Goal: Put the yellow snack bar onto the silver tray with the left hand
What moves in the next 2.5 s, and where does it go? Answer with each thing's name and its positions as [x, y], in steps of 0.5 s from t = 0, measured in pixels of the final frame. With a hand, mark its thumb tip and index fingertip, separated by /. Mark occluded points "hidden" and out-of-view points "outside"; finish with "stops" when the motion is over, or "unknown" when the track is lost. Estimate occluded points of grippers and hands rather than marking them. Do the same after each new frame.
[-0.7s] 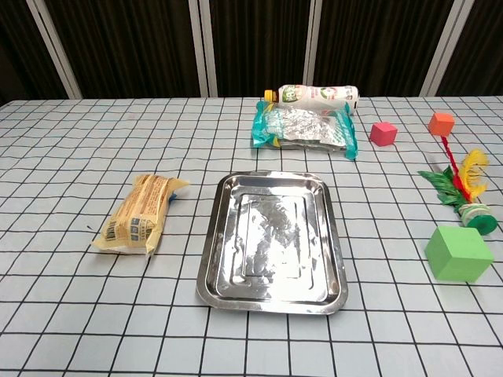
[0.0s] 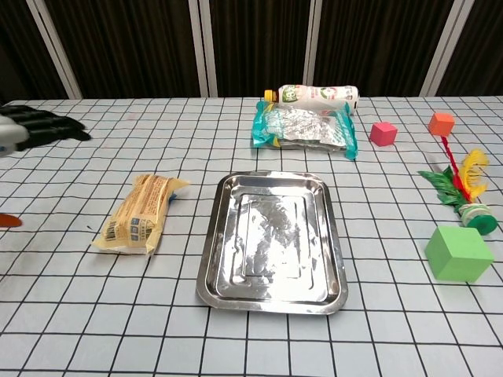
yellow snack bar packet: [140, 214] [140, 214] [132, 214] [127, 209] [192, 199] [260, 214]
left robot hand: [20, 222]/[90, 138] [109, 242]/[194, 192] [90, 237]/[175, 193] [98, 232]/[158, 199] [169, 223]/[221, 188] [234, 230]/[304, 178]

